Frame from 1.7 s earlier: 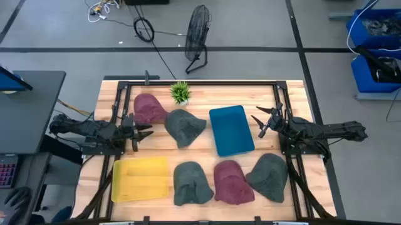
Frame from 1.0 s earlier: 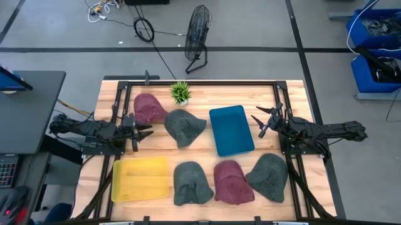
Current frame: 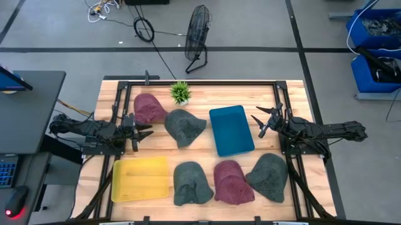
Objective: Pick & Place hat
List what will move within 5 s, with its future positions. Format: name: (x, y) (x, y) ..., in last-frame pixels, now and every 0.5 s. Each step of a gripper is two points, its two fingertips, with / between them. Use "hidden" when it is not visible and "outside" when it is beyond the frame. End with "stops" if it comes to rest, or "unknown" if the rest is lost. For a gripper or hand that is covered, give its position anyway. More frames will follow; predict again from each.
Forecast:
maroon cap: (149, 109) (149, 109) (149, 109) (149, 109) (149, 109) (149, 109) (149, 109) (147, 105) (147, 105) (153, 115) (162, 137)
robot's left gripper: (153, 126)/(153, 131) (152, 125)/(153, 130) (152, 124)/(153, 129) (152, 124)/(153, 128) (140, 106)/(143, 111) (150, 115)/(153, 119) (150, 116)/(154, 120) (146, 113)/(149, 117) (148, 111)/(148, 111) (154, 109)/(154, 109) (161, 128)/(161, 128)

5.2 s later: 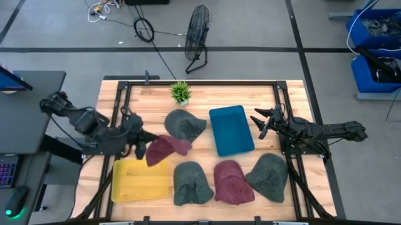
maroon cap: (166, 149) (152, 166) (137, 181) (140, 180) (140, 180) (142, 179) (142, 179) (142, 179) (140, 179) (138, 179) (135, 178)
robot's left gripper: (159, 137)/(159, 137) (143, 165)/(143, 165) (121, 184)/(121, 184) (133, 180)/(133, 180) (128, 180)/(132, 185) (120, 188)/(124, 194) (148, 187)/(154, 193) (160, 195)/(161, 197) (120, 200)/(120, 200) (149, 197)/(149, 197) (131, 197)/(131, 197)

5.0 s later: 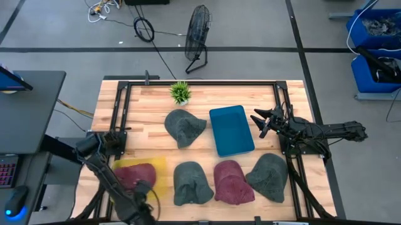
maroon cap: (232, 183) (232, 183) (232, 183) (232, 183) (232, 183) (232, 183) (226, 171) (215, 150) (205, 129) (199, 117) (195, 109)
robot's left gripper: (131, 197)/(131, 197) (125, 191)/(125, 191) (149, 184)/(149, 184) (166, 156)/(168, 160) (166, 107)/(171, 115) (166, 101)/(170, 108) (171, 112)/(175, 118) (173, 124)/(178, 131) (187, 147)/(191, 155) (186, 139)/(191, 146) (174, 131)/(180, 133)
robot's right gripper: (251, 115)/(254, 110) (250, 117)/(253, 111) (252, 119)/(253, 111) (258, 127)/(257, 120) (236, 142)/(235, 135) (239, 176)/(237, 167) (236, 184)/(233, 175) (232, 178)/(232, 177) (211, 145)/(211, 145) (201, 110)/(201, 110) (202, 103)/(202, 103)

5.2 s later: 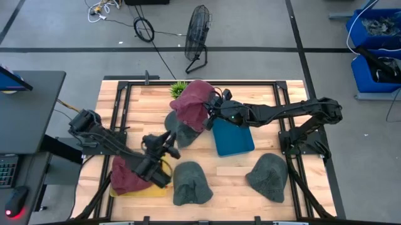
maroon cap: (194, 105) (192, 106) (190, 109) (187, 118) (181, 129) (166, 146) (135, 169) (140, 176) (143, 176) (146, 179) (147, 177)
robot's left gripper: (171, 131)/(176, 133) (165, 127)/(171, 129) (173, 121)/(179, 123) (181, 117)/(186, 120) (189, 124)/(189, 125) (175, 151)/(175, 151) (140, 170)/(140, 170) (142, 180)/(142, 181) (140, 186)/(140, 186) (143, 177)/(143, 178) (144, 170)/(145, 173)
robot's right gripper: (202, 103)/(202, 103) (201, 103)/(201, 102) (198, 110)/(198, 110) (197, 112)/(197, 112) (202, 123)/(202, 121) (211, 127)/(212, 122) (212, 127)/(213, 122) (212, 127)/(213, 122) (211, 127)/(211, 122) (207, 126)/(208, 120) (190, 148)/(190, 147)

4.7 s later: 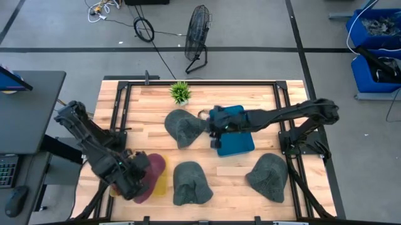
robot's left gripper: (145, 173)/(146, 174) (140, 166)/(143, 170) (133, 174)/(133, 174) (132, 168)/(135, 172) (139, 162)/(142, 166) (150, 174)/(152, 177) (138, 200)/(138, 200) (132, 194)/(132, 194) (131, 194)/(131, 194) (161, 168)/(162, 170) (168, 131)/(175, 136)
robot's right gripper: (203, 131)/(203, 126) (180, 157)/(180, 157) (162, 160)/(162, 160) (160, 163)/(160, 163) (155, 169)/(155, 169) (158, 168)/(158, 168) (161, 160)/(161, 160) (189, 130)/(189, 130) (223, 118)/(223, 117) (228, 127)/(228, 127) (253, 114)/(253, 114)

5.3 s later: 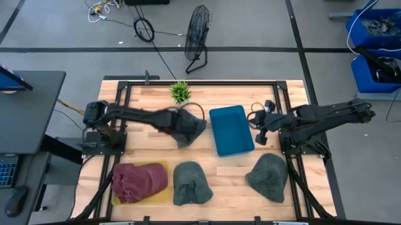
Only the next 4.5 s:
dark grey cap: (184, 128) (187, 130) (187, 130) (189, 132) (190, 135) (194, 133) (216, 122) (233, 129) (233, 121) (230, 118)
robot's left gripper: (178, 123)/(184, 128) (180, 121)/(184, 124) (183, 120)/(187, 124) (187, 127)/(191, 131) (186, 127)/(189, 131) (189, 128)/(189, 129) (214, 111)/(214, 112) (234, 123)/(234, 124) (231, 114)/(231, 115) (227, 109)/(227, 112)
robot's right gripper: (249, 121)/(249, 121) (246, 125)/(246, 125) (245, 123)/(245, 123) (245, 123)/(245, 123) (244, 123)/(244, 123) (244, 124)/(244, 123) (260, 116)/(260, 116) (264, 114)/(264, 114) (264, 115)/(264, 115) (256, 118)/(256, 118)

